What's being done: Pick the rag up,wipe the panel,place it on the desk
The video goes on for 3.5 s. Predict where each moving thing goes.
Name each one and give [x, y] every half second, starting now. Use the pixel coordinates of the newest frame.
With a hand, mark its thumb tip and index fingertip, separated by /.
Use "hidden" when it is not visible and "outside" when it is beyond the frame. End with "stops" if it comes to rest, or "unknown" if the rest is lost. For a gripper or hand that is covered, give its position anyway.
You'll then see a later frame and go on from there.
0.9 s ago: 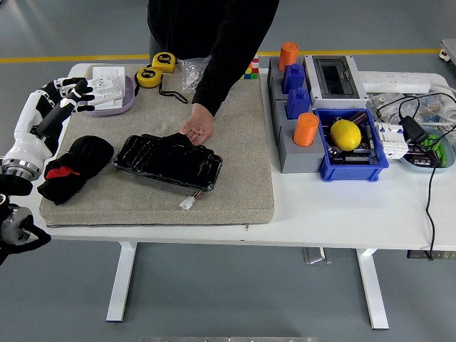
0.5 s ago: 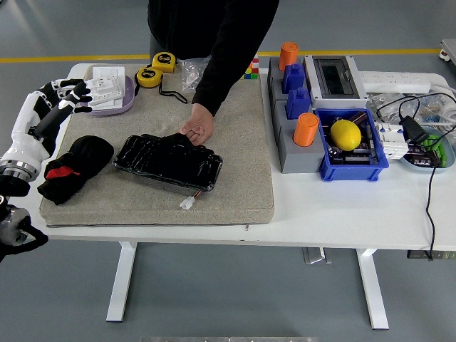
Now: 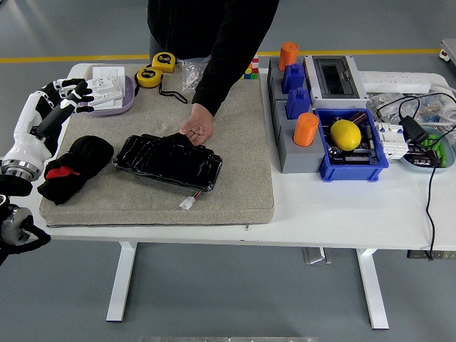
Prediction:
left robot hand: [84, 83]/[85, 80] [87, 83]/[88, 80] [87, 84]/[88, 81] [84, 85]/[84, 82] [76, 86]/[76, 83] [67, 87]/[66, 85] stops

